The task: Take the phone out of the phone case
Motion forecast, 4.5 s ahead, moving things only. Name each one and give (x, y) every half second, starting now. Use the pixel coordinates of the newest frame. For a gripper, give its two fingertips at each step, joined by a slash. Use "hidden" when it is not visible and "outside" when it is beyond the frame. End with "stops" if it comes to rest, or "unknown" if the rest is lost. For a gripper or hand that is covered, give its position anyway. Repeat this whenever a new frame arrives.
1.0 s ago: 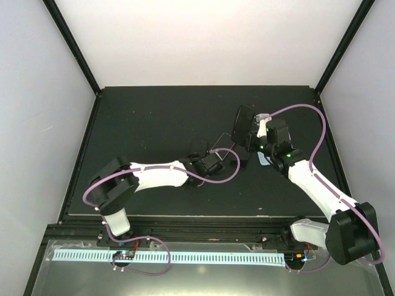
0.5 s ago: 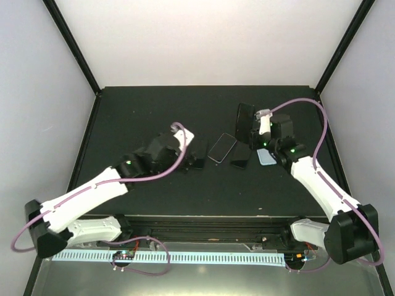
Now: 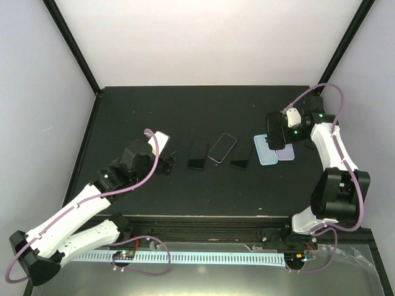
black phone case: (275, 131) (299, 139) (304, 139) (294, 146) (287, 150) stops
lavender phone case: (283, 146) (283, 146) (281, 146) (276, 146) (270, 147) stops
light blue phone case: (265, 149) (265, 149) (263, 149) (258, 148) (252, 147) stops
black phone: (242, 154) (242, 154) (241, 154) (239, 153) (233, 152) stops
robot's left gripper: (152, 141)/(175, 153) (153, 141)/(175, 154) (154, 142)/(176, 154) (155, 142)/(177, 155) (156, 143)/(177, 156) (156, 143)/(177, 156) (151, 141)/(174, 153) (140, 137)/(165, 145) (136, 136)/(162, 143) (136, 134)/(162, 140)
robot's right gripper: (280, 137)/(281, 137) (310, 146)/(310, 146) (312, 144)/(313, 144) (304, 147)/(304, 147) (292, 153)/(294, 153) (297, 153)/(303, 154) (270, 148)/(277, 146) (262, 125)/(284, 116) (264, 128)/(287, 124) (269, 124)/(293, 121)

